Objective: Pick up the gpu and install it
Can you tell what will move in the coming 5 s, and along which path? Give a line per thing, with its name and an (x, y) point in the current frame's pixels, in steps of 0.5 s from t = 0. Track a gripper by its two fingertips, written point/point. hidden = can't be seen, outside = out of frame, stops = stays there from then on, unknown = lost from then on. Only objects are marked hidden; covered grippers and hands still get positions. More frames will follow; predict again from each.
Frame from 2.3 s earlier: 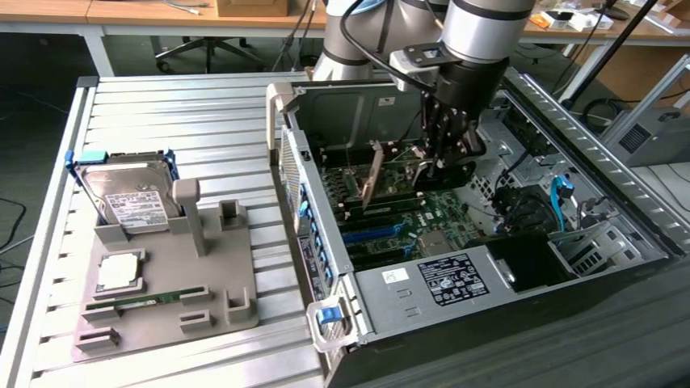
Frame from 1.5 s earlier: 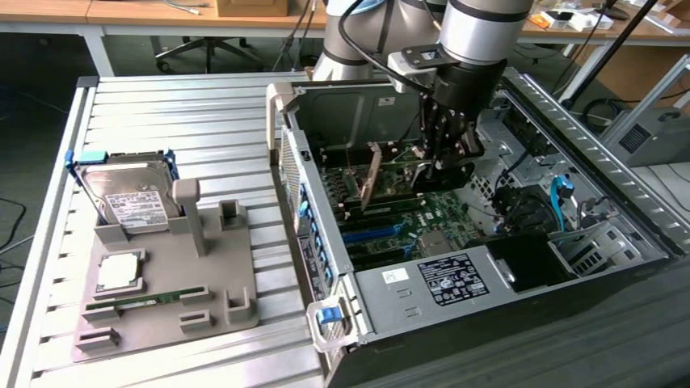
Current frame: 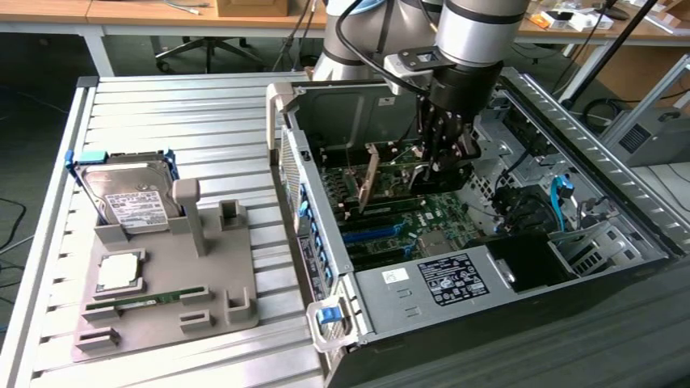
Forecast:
graphics card with metal bracket: (416, 178) (415, 179) (415, 179) (414, 180) (411, 182) (407, 184) (405, 186) stops
gripper: (427, 166)/(432, 175) (426, 167)/(431, 176) (426, 168)/(431, 177) (424, 169)/(429, 178) (422, 171)/(427, 179) (418, 173)/(423, 182) (416, 175)/(421, 183) stops

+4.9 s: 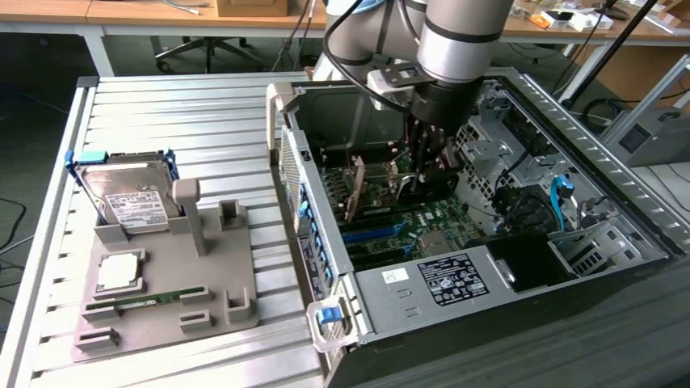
graphics card with metal bracket: (402, 189) (401, 189) (400, 190) (399, 190) (399, 191) (398, 192) (397, 192) (395, 193) (394, 193) stops
gripper: (414, 176)/(419, 185) (413, 177)/(418, 186) (412, 178)/(417, 187) (412, 179)/(417, 187) (411, 179)/(416, 188) (410, 180)/(415, 189) (408, 181)/(413, 189) (406, 182)/(410, 191) (403, 183)/(408, 191) stops

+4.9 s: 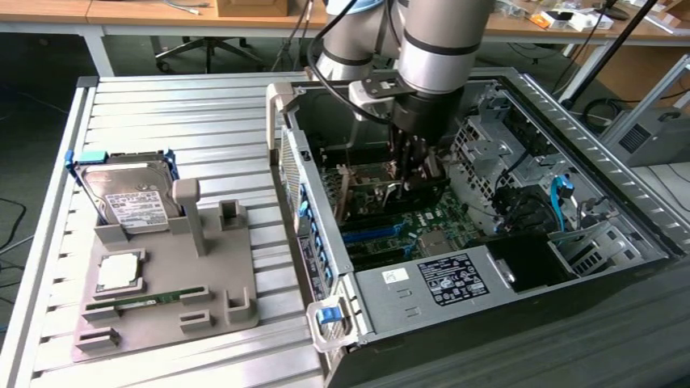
graphics card with metal bracket: (390, 195) (388, 195) (385, 196) (383, 196) (382, 197) (380, 198) (378, 199) (377, 200) stops
gripper: (400, 184)/(404, 193) (398, 185)/(403, 194) (396, 186)/(400, 195) (394, 187)/(398, 196) (392, 187)/(396, 196) (391, 188)/(395, 197) (388, 189)/(393, 198) (387, 190)/(391, 199) stops

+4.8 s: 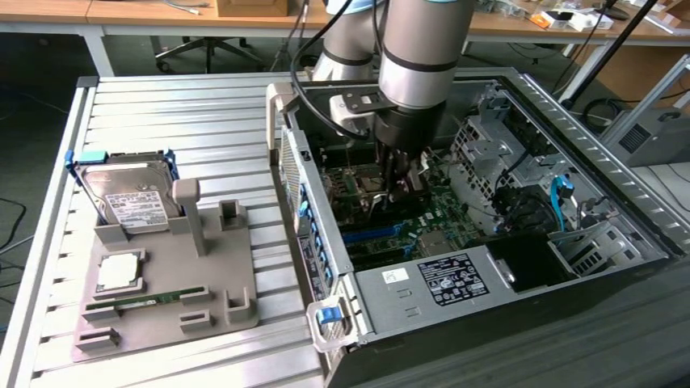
graphics card with metal bracket: (375, 203) (375, 205) (376, 207) (376, 209) (374, 211) (372, 212) stops

